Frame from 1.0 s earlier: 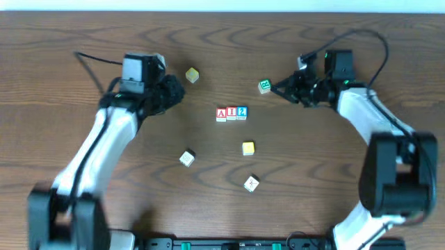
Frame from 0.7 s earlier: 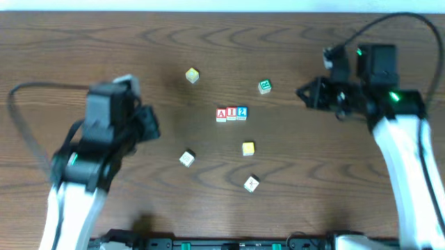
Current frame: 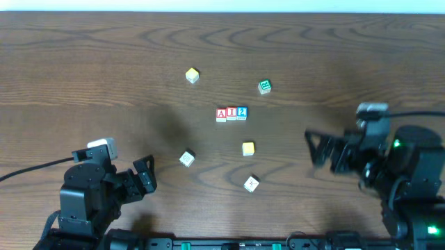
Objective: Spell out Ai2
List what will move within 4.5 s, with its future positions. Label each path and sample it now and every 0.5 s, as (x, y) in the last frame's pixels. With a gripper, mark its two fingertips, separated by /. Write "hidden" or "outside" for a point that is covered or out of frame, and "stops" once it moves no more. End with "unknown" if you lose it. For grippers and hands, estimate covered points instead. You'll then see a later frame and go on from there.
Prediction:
robot's left gripper: (122, 158)/(158, 154) (122, 159)/(158, 154) (94, 160)/(131, 151) (113, 155)/(147, 152) stops
robot's right gripper: (308, 126)/(343, 126) (308, 122)/(339, 128) (307, 125)/(338, 132) (307, 125)/(338, 132) (307, 125)/(338, 132) (307, 125)/(338, 132) (306, 151)/(344, 143) (296, 177)/(328, 170) (299, 171)/(333, 164) (299, 171)/(333, 164)

